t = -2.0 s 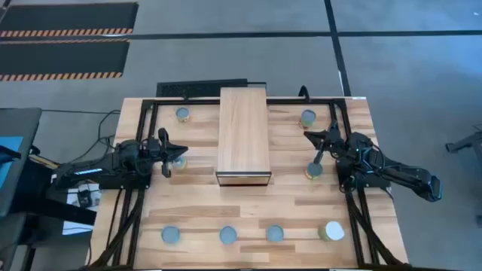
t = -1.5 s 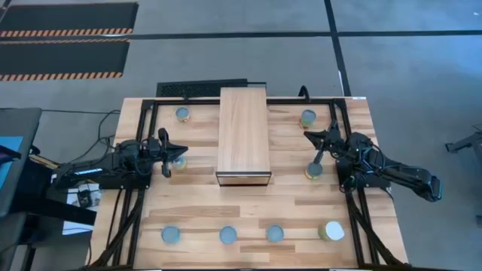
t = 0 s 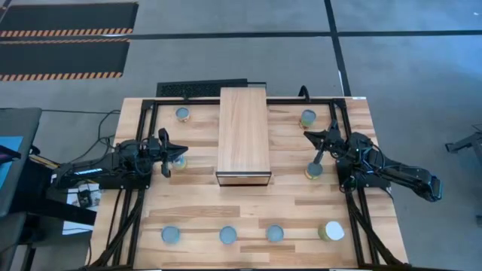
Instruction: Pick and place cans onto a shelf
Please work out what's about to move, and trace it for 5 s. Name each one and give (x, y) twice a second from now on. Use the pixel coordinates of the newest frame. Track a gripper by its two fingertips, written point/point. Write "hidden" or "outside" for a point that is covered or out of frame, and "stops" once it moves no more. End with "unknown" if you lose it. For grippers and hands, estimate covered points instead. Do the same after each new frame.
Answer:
can with pink label: (228, 234) (228, 234) (228, 234) (228, 234) (228, 234) (228, 234) (228, 234) (226, 233) (235, 204) (246, 169) (234, 108)
robot's left gripper: (188, 149)/(188, 149) (188, 155)/(188, 155) (183, 156)/(183, 156) (193, 168)/(193, 168) (202, 206)/(202, 206) (218, 233)/(218, 233) (228, 239)/(225, 244) (224, 240)/(224, 241) (229, 237)/(229, 237) (243, 165)/(243, 165) (229, 97)/(229, 97)

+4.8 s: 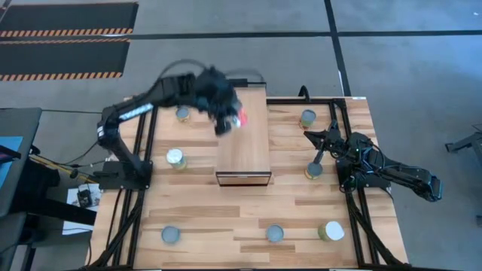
can with pink label: (238, 117) (228, 95) stops
robot's left gripper: (236, 113)/(236, 114) (229, 93)/(229, 93) (230, 92)/(230, 93) (232, 92)/(232, 93) (232, 93)/(232, 94) (233, 87)/(234, 92) (242, 105)/(242, 105) (229, 127)/(229, 127) (218, 133)/(218, 133) (216, 137)/(216, 137) (214, 134)/(214, 134)
robot's right gripper: (304, 133)/(305, 131) (304, 133)/(305, 131) (304, 133)/(305, 131) (304, 133)/(305, 131) (304, 133)/(305, 131) (304, 133)/(305, 131) (304, 133)/(305, 131) (304, 133)/(305, 131) (304, 133)/(305, 131) (305, 133)/(305, 133) (299, 152)/(299, 152)

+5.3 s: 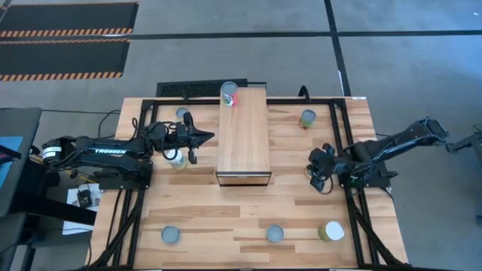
can with green and yellow label: (313, 171) (313, 171) (311, 169) (296, 152) (261, 127) (240, 118) (232, 115) (229, 114) stops
robot's right gripper: (307, 169)/(307, 168) (312, 178)/(315, 173) (311, 174)/(312, 172) (296, 160)/(296, 160) (256, 130)/(256, 130) (234, 122)/(234, 122) (232, 121)/(231, 118) (229, 118)/(228, 112) (228, 124)/(227, 123) (228, 121)/(228, 120) (240, 122)/(240, 122)

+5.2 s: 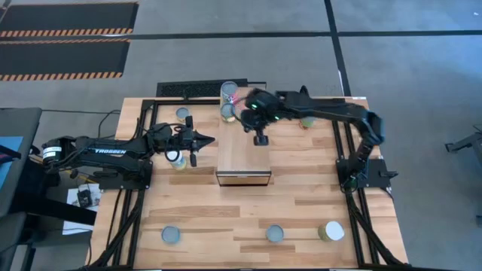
short can with orange and white label: (182, 115) (182, 115) (182, 115) (182, 115) (182, 115) (182, 115) (182, 115) (182, 115) (182, 116) (185, 120) (215, 135)
robot's left gripper: (215, 139)/(215, 139) (215, 141)/(215, 141) (215, 142)/(215, 142) (208, 137)/(208, 137) (189, 121)/(189, 121) (187, 113)/(190, 118) (185, 112)/(188, 117) (184, 116)/(186, 119) (185, 123)/(185, 123) (188, 126)/(188, 126) (215, 143)/(215, 143)
robot's right gripper: (246, 127)/(246, 127) (266, 133)/(266, 133) (281, 142)/(281, 142) (287, 140)/(287, 139) stops

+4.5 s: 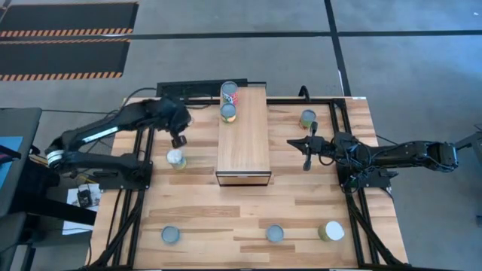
short can with orange and white label: (185, 120) (215, 135) (220, 134) (225, 132) (230, 131) stops
robot's left gripper: (188, 126)/(188, 126) (215, 143)/(215, 143) (233, 142)/(233, 142) (229, 137)/(229, 137) (231, 136)/(231, 138) (233, 134)/(233, 137) (236, 137)/(236, 138) (240, 145)/(240, 145) (235, 141)/(235, 141) (231, 138)/(231, 138) (229, 160)/(229, 160)

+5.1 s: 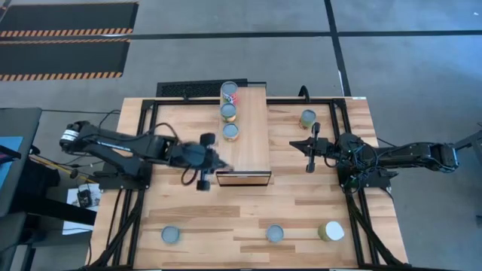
can with pale green label: (176, 159) (176, 159) (176, 159) (176, 159) (177, 159) (183, 159) (193, 159) (205, 156) (217, 153) (230, 151) (230, 151)
robot's left gripper: (227, 165)/(227, 165) (211, 186)/(211, 186) (179, 171)/(179, 171) (179, 161)/(180, 163) (179, 157)/(181, 163) (178, 159)/(178, 161) (187, 157)/(187, 157) (204, 146)/(204, 146) (225, 152)/(225, 152) (226, 149)/(226, 149) (226, 148)/(226, 148)

